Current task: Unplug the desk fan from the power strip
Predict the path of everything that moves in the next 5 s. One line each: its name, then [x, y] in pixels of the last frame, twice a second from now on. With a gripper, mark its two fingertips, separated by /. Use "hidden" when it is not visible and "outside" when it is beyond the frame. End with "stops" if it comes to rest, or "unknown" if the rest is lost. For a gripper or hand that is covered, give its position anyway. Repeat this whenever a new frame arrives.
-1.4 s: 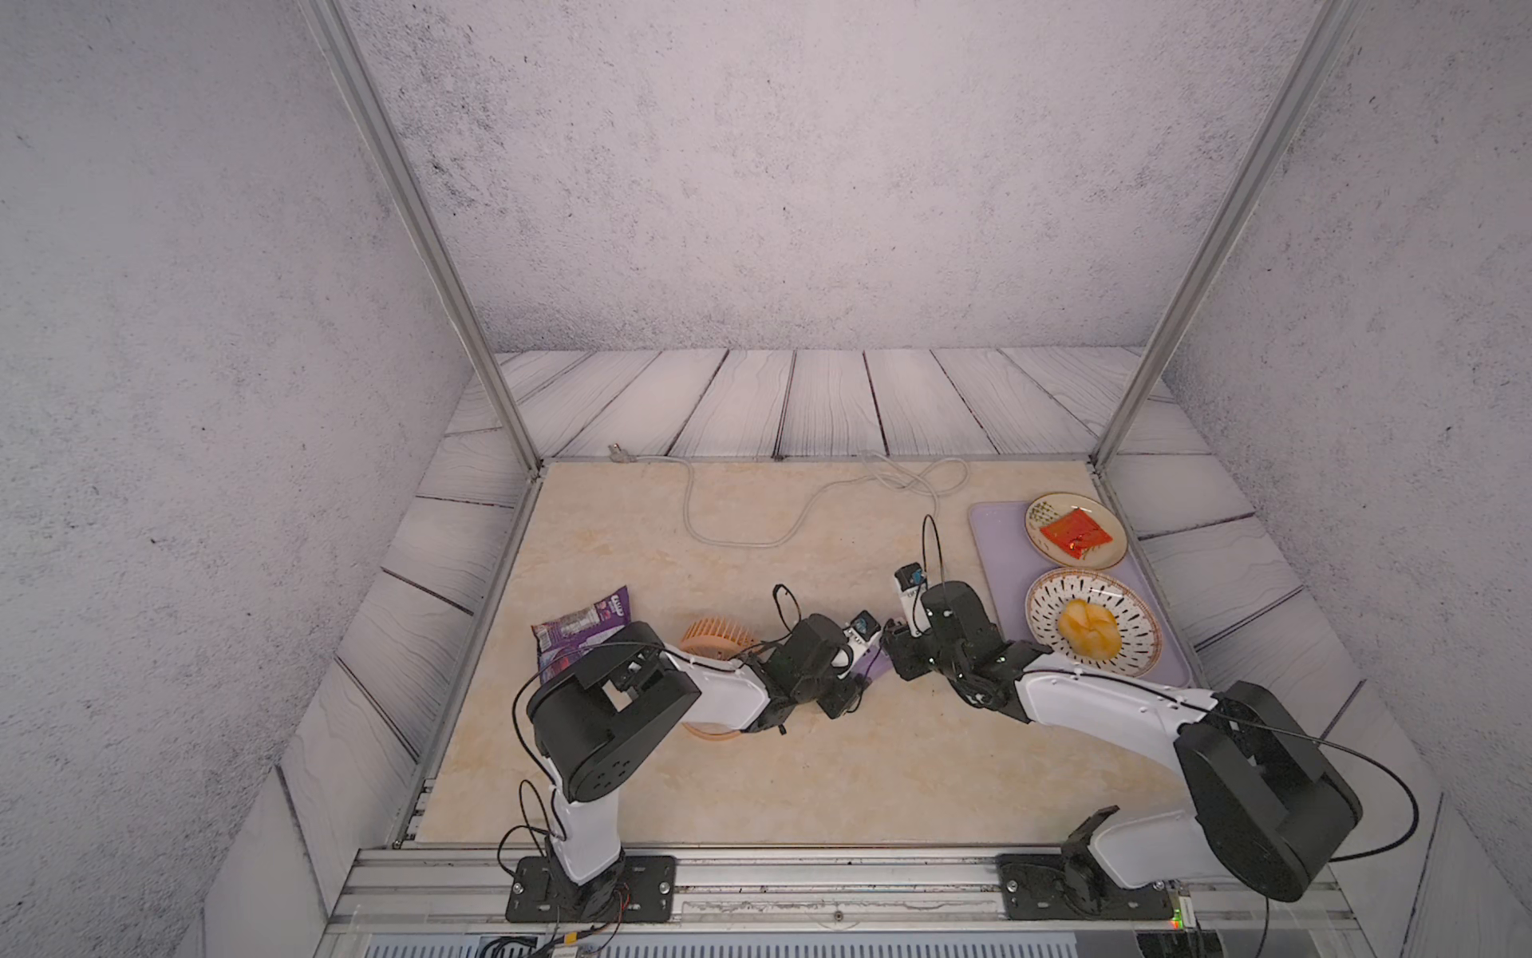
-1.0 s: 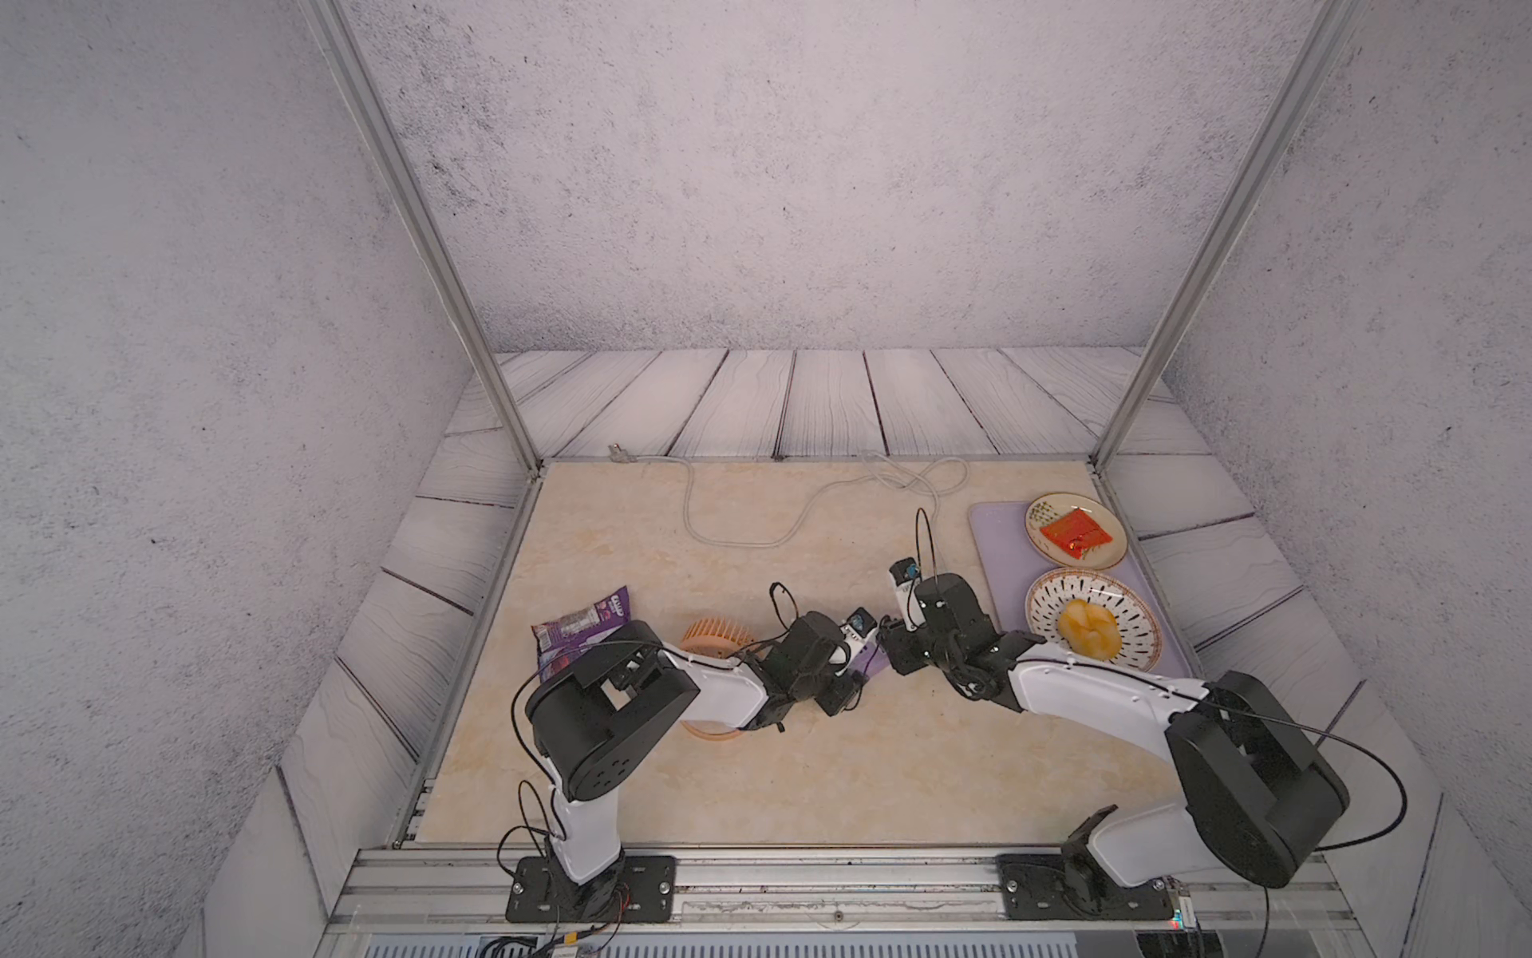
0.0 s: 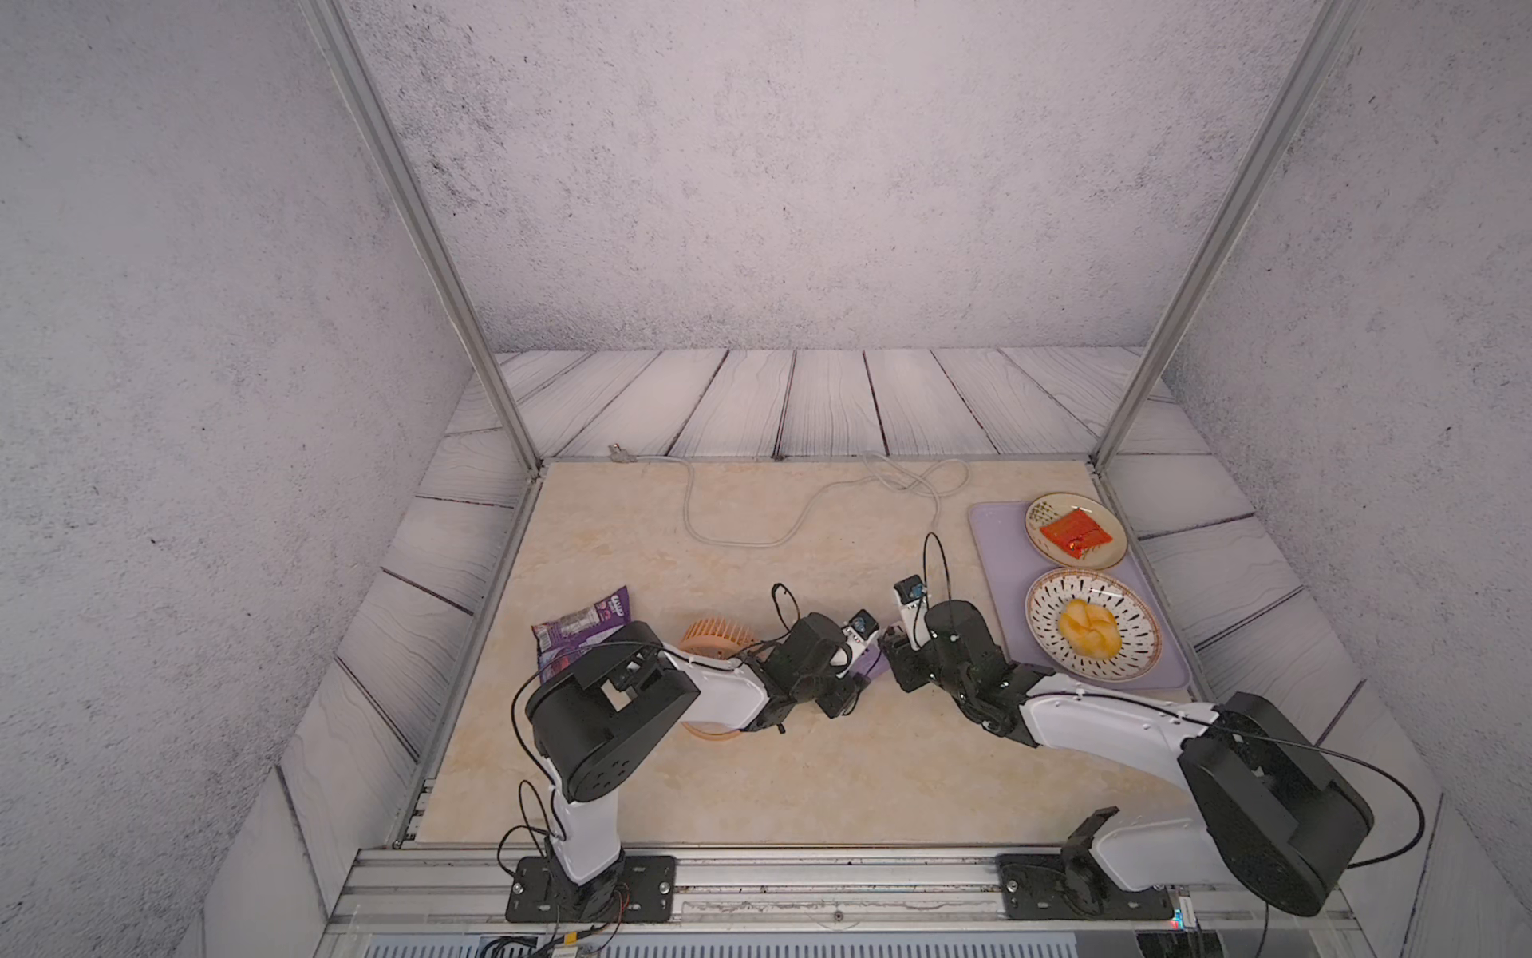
pink plug adapter: [891, 635] [893, 632] [888, 632] [888, 631] [894, 634] [887, 631] [888, 634] [890, 633] [891, 646] [899, 675] [907, 704]
left gripper: [850, 666]/[869, 680] [850, 666]/[869, 680] [847, 663]/[866, 680] [848, 664]/[867, 681] [851, 665]/[870, 682] [846, 660]/[865, 676] [849, 662]/[868, 679] [851, 661]/[870, 678] [851, 651]/[870, 668] [849, 637]/[868, 649] [846, 623]/[865, 630]
right gripper: [881, 644]/[900, 630] [883, 637]/[900, 623] [878, 639]/[898, 625] [880, 636]/[895, 620] [884, 641]/[903, 626] [878, 636]/[895, 619] [880, 642]/[899, 627] [882, 640]/[898, 624] [884, 652]/[899, 633] [893, 679]/[907, 660] [901, 705]/[916, 686]

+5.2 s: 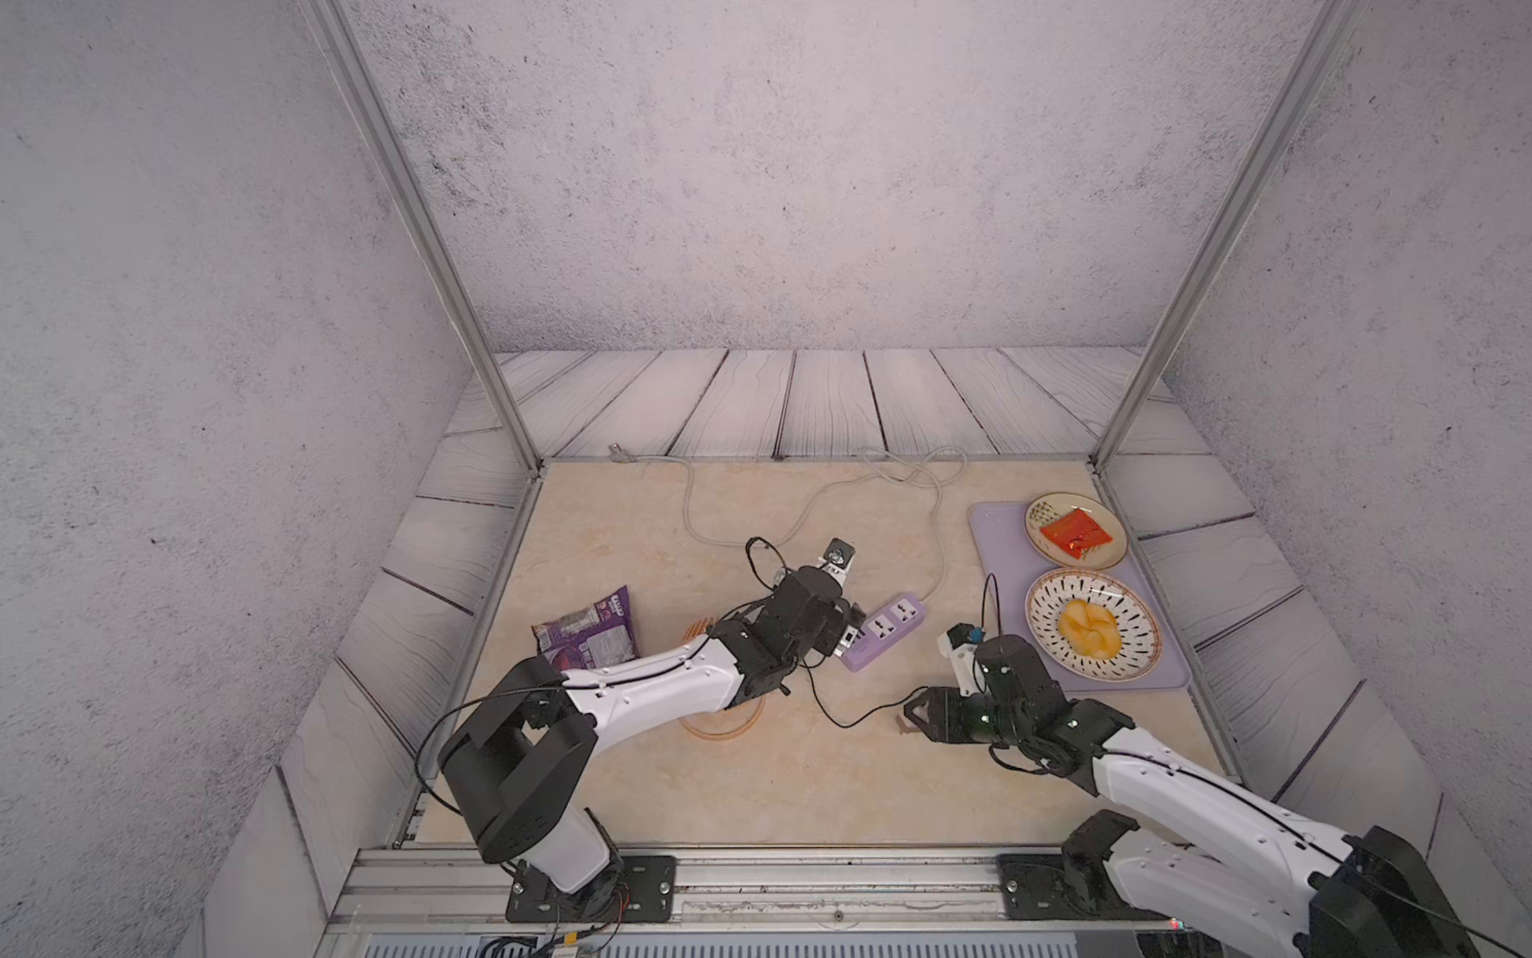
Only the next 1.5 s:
left gripper: [845, 618]/[864, 623] [766, 620]/[789, 623] [687, 621]/[714, 623] [608, 623]/[639, 623]
right gripper: [905, 716]/[919, 697] [938, 686]/[958, 674] [970, 655]/[996, 651] [1003, 625]/[1034, 627]

